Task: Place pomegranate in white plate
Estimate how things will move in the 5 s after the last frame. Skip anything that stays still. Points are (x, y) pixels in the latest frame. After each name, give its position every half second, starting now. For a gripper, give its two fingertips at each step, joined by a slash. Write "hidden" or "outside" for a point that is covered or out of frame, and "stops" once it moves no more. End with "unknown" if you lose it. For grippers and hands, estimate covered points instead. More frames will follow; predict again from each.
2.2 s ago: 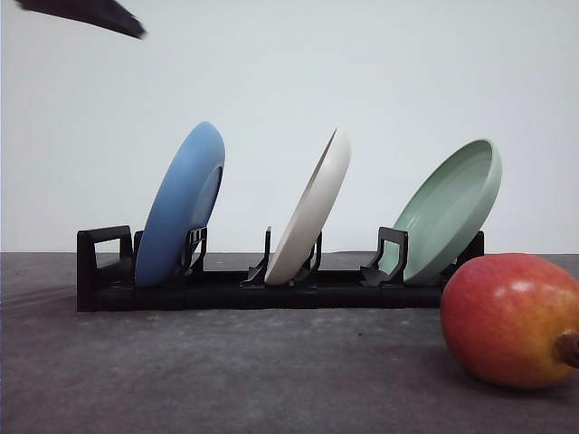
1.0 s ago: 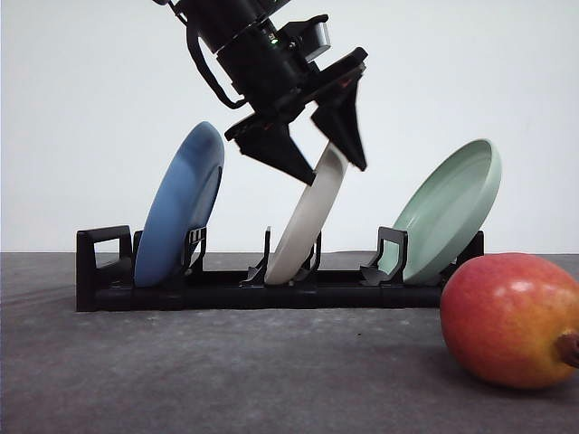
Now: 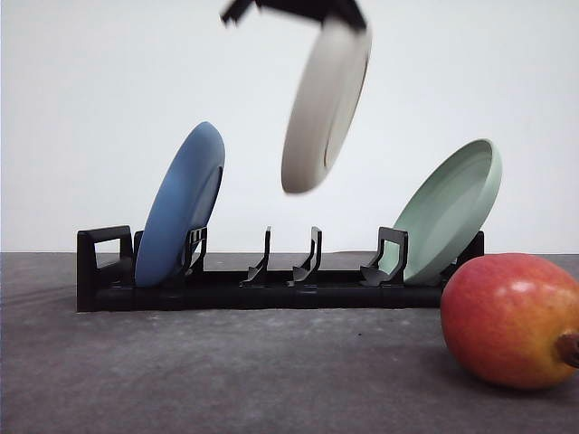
white plate: (327, 102) (244, 58) (187, 225) (177, 338) (183, 358) (182, 365) stops
red pomegranate: (514, 321) (514, 321) (514, 321) (514, 321) (514, 321) (514, 321) (514, 321) (515, 321) (522, 308) (347, 271) (211, 275)
left gripper: (345, 26)/(364, 31) outside (206, 302)/(217, 322) (231, 341)/(246, 377) (207, 245)/(224, 278) (166, 105)/(182, 127) (129, 11)/(146, 27) outside outside outside outside
right gripper: outside outside outside outside outside (484, 0)/(546, 76) (472, 100)/(552, 171) (461, 264)/(556, 277) (462, 322)/(555, 297) (280, 284)/(391, 268) (137, 290)/(266, 272)

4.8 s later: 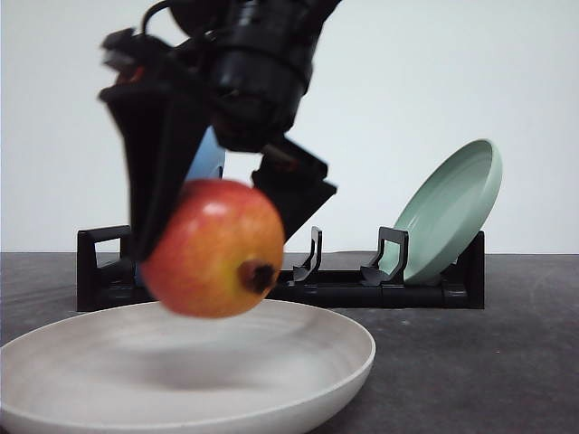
red pomegranate: (213, 249) (208, 314) (203, 320) stops
right gripper: (140, 260)/(267, 250) (132, 335)/(264, 305) (100, 307)/(260, 286) (303, 0)/(374, 46) outside outside outside outside outside outside outside

